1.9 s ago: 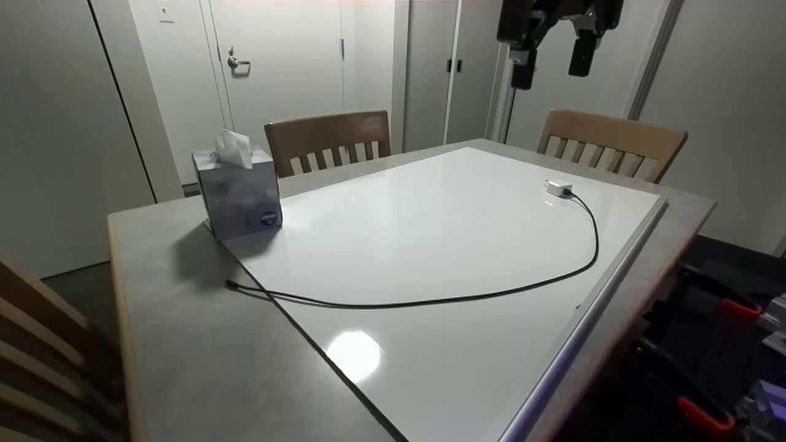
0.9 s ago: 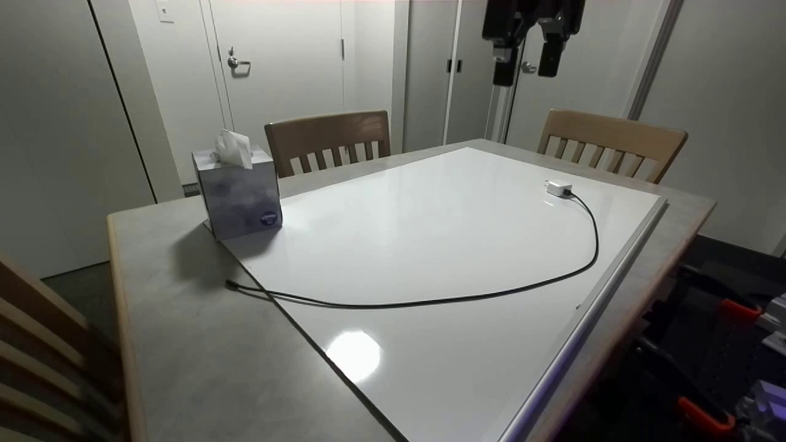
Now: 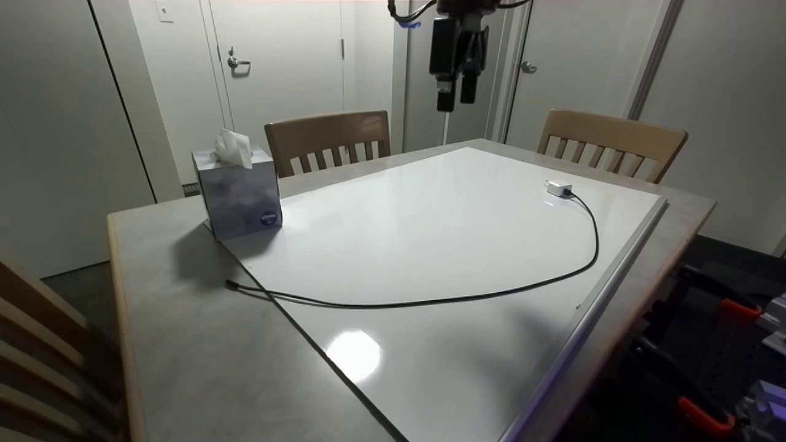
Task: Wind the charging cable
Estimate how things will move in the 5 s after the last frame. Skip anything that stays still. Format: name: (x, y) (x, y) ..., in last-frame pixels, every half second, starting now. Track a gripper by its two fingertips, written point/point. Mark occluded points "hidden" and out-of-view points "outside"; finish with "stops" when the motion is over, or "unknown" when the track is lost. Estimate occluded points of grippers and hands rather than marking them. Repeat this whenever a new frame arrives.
gripper: (466, 102)/(447, 110) (455, 107)/(439, 114) (399, 96)/(387, 96) (373, 101)/(369, 100) (381, 109)/(378, 106) (355, 157)/(351, 157) (343, 174)/(340, 177) (328, 184)/(325, 191) (317, 195)/(316, 206) (296, 191)/(280, 207) (260, 187)/(226, 219)

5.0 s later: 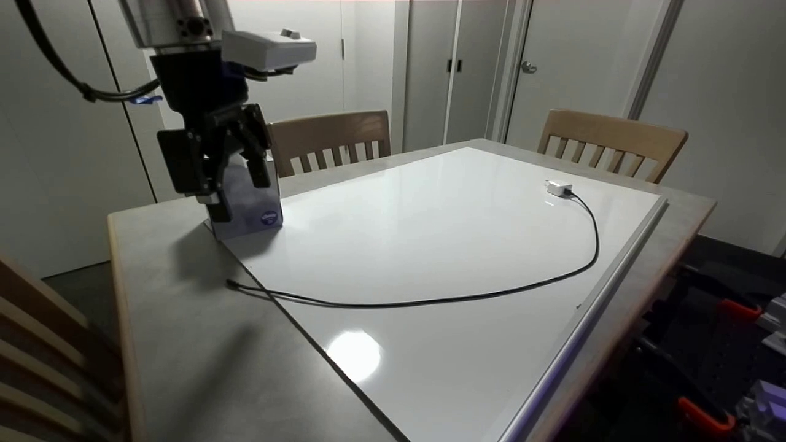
gripper: (260, 187)/(226, 219) (262, 188)/(229, 219) (261, 222)/(227, 257) (254, 256)/(217, 295) (256, 267)/(220, 308) (257, 268)/(226, 307) (232, 264)/(204, 302) (227, 275)/(194, 310) (239, 283)/(206, 317) (246, 286)/(214, 318) (242, 296)/(226, 312)

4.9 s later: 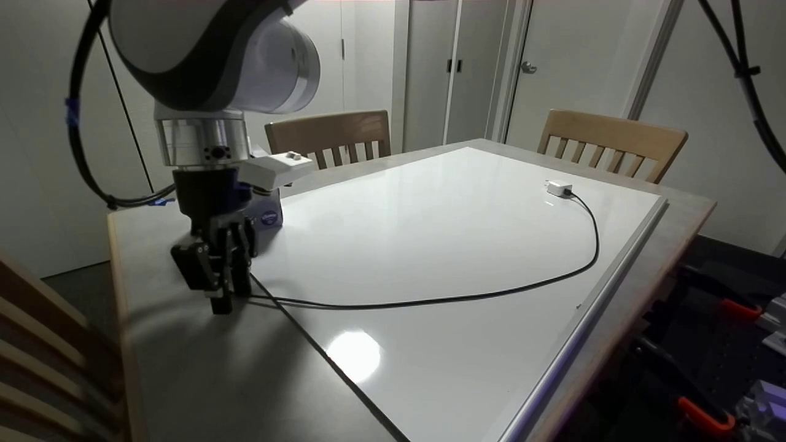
black charging cable: (461, 298) (457, 300) (463, 310) (467, 318) (470, 319) (473, 321) (479, 329) (485, 337) (491, 339) (494, 334) (495, 330)
gripper: (243, 294)/(224, 312) (238, 307)/(237, 309) (247, 307)/(246, 309) (259, 299)/(257, 300) (260, 296)/(258, 298) (261, 296)/(258, 297) (271, 298)/(269, 300) (301, 294)/(298, 295) (317, 290)/(315, 291) (332, 271)/(330, 272) (330, 273)/(328, 273)

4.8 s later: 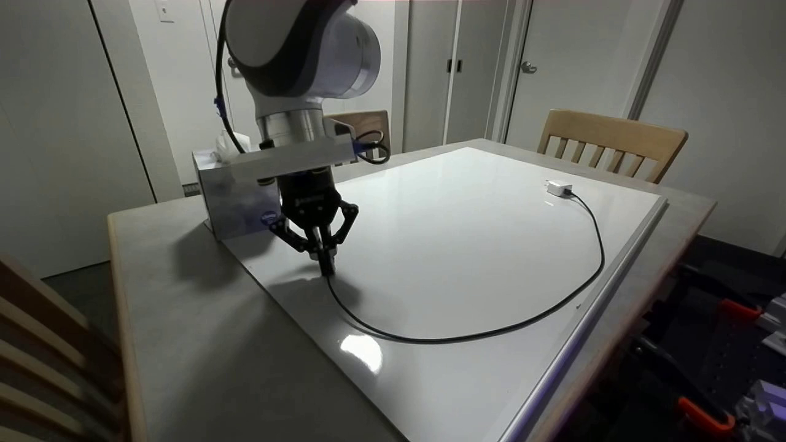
black charging cable: (495, 331) (495, 328) (496, 325) (500, 324) (507, 322) (513, 317) (518, 311) (523, 304) (526, 298) (526, 296) (528, 290)
gripper: (330, 273)/(328, 273) (333, 270)/(331, 271) (332, 253)/(329, 254) (354, 242)/(352, 242) (373, 238)/(371, 238) (425, 212)/(423, 212) (433, 212)/(431, 212) (445, 212)/(444, 211) (458, 213)/(457, 212) (458, 213)/(457, 213) (471, 214)/(471, 214)

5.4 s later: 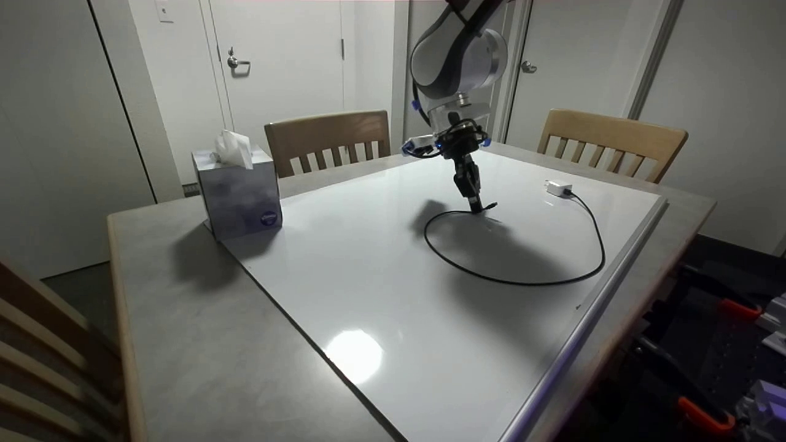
gripper: (478, 213)/(479, 212) (501, 209)/(502, 209) (501, 210)/(501, 210) (499, 214)/(503, 211) (503, 213)/(515, 206) (523, 198)/(537, 190) (524, 196)/(540, 188) (526, 178)/(551, 169) (532, 175)/(559, 166) (572, 185)/(598, 175) (577, 183)/(602, 173)

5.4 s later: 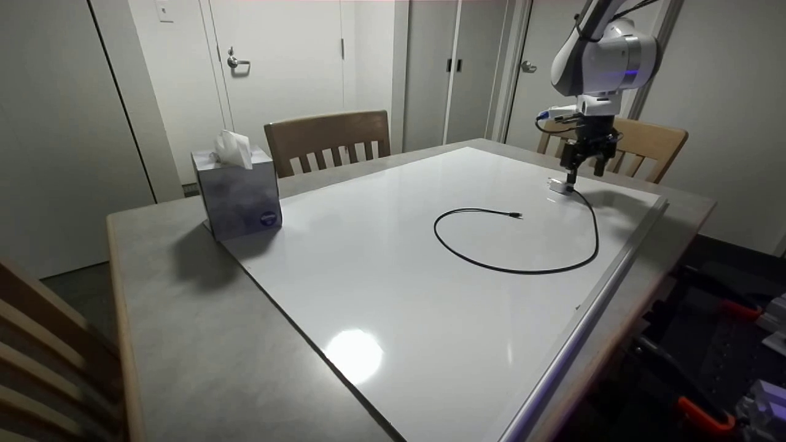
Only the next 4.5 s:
gripper: (574, 183)/(598, 175) (569, 182)/(594, 176) (554, 174)/(577, 167) (547, 169)/(570, 163) (554, 171)/(578, 165) (557, 177)/(581, 172) (558, 181)/(579, 173) (557, 184)/(578, 176) (557, 187)/(573, 180) (558, 188)/(569, 183)

